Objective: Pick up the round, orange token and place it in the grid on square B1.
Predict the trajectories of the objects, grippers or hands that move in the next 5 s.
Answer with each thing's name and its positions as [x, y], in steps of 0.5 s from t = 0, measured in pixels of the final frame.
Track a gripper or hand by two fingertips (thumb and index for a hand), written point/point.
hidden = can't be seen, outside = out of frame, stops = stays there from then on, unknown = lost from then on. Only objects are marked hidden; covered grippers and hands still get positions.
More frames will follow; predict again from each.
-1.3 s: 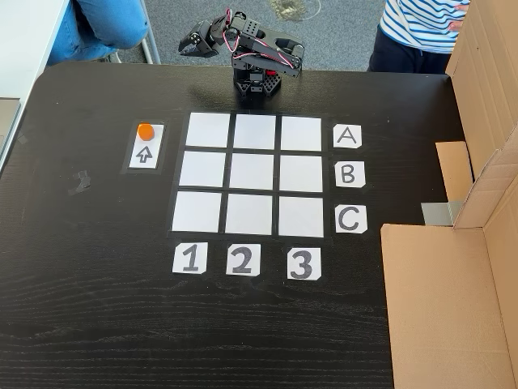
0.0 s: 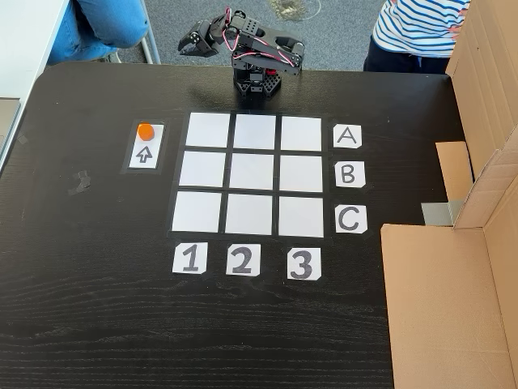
bystander's hand: [461, 12]/[455, 30] [456, 12]/[449, 29] [452, 11]/[443, 27] [448, 11]/[438, 26] [449, 11]/[439, 27] [452, 11]/[444, 29] [456, 12]/[450, 30] [459, 14]/[452, 32] [438, 19]/[431, 36] outside outside
gripper: [178, 52]/[178, 52] [172, 39]/[172, 39] [162, 38]/[162, 36] [143, 51]/[141, 31] [152, 63]/[123, 23] [154, 84]/[120, 50] [152, 101]/[116, 71] [154, 111]/[117, 83] [151, 119]/[113, 90] [156, 125]/[118, 97] [150, 135]/[136, 125]

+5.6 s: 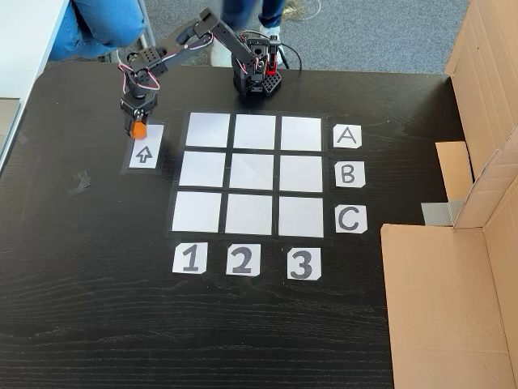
round orange token: [138, 130] [136, 107] [175, 115] [186, 128] [194, 141] [197, 155] [200, 161] stops
gripper: [145, 131]/[139, 127] [143, 108]/[135, 103] [178, 115]/[169, 112] [195, 128]/[185, 126] [198, 139]/[189, 138] [201, 153]/[192, 152] [204, 159]/[195, 159] [205, 160]/[194, 160] [206, 151]/[155, 147] [173, 120]/[117, 92] [126, 29]/outside

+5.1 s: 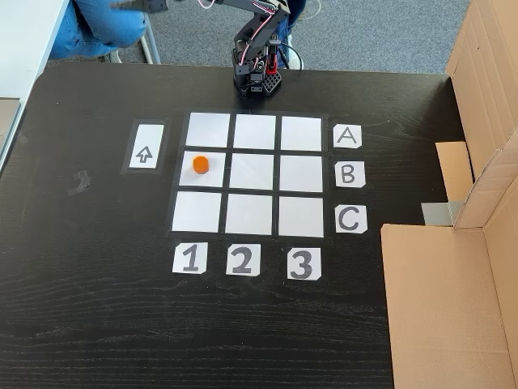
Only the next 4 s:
gripper: [124, 7]/outside outside [170, 36]/[170, 36] [177, 49]/[177, 49] stops

